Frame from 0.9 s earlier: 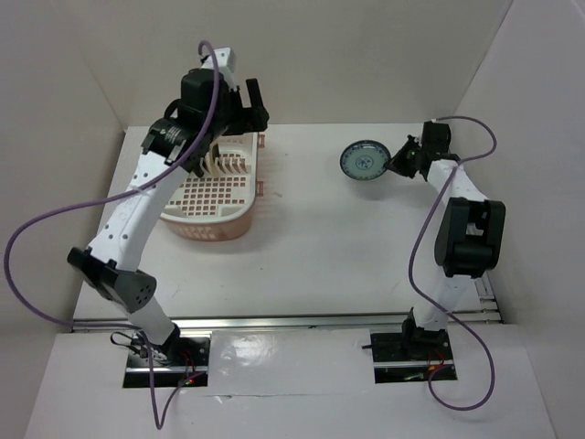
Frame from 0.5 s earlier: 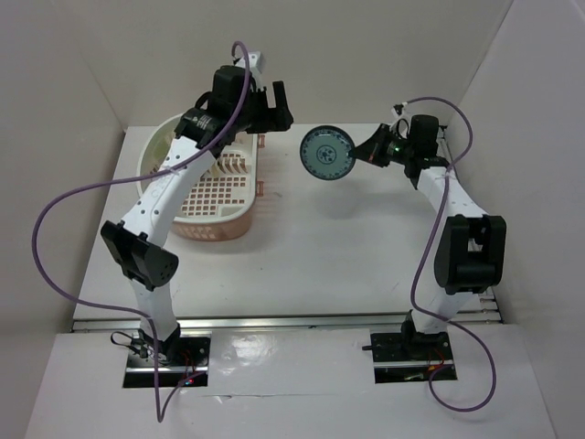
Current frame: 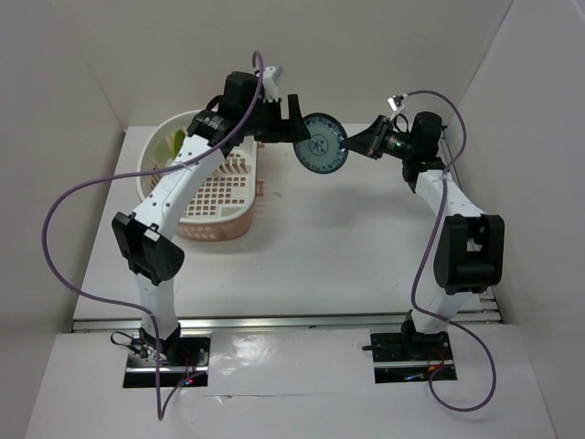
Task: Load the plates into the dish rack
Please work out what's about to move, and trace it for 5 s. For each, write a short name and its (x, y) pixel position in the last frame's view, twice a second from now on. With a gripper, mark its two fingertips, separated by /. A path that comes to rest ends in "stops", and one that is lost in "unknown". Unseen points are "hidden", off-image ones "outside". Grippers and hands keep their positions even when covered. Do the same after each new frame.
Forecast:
blue patterned plate: (320, 144) (297, 130) (270, 115) hidden hidden hidden (235, 151) stops
robot's left gripper: (283, 135)/(309, 135) (300, 140)/(303, 140) (249, 117)/(253, 117) (218, 125)/(221, 125) (213, 131)/(216, 132) (217, 142)/(220, 142) (222, 149)/(225, 149) (222, 151)/(228, 151) (218, 146)/(244, 145) (200, 118)/(234, 112) (173, 177)/(209, 171)
robot's right gripper: (342, 142)/(342, 142) (338, 138)/(344, 144) (340, 147)/(354, 158) (335, 168)/(347, 181) (332, 171)/(341, 185) (331, 169)/(339, 184) (331, 170)/(338, 184) (331, 169)/(338, 184) (331, 168)/(338, 182) (343, 144)/(361, 153) (356, 131)/(384, 135)

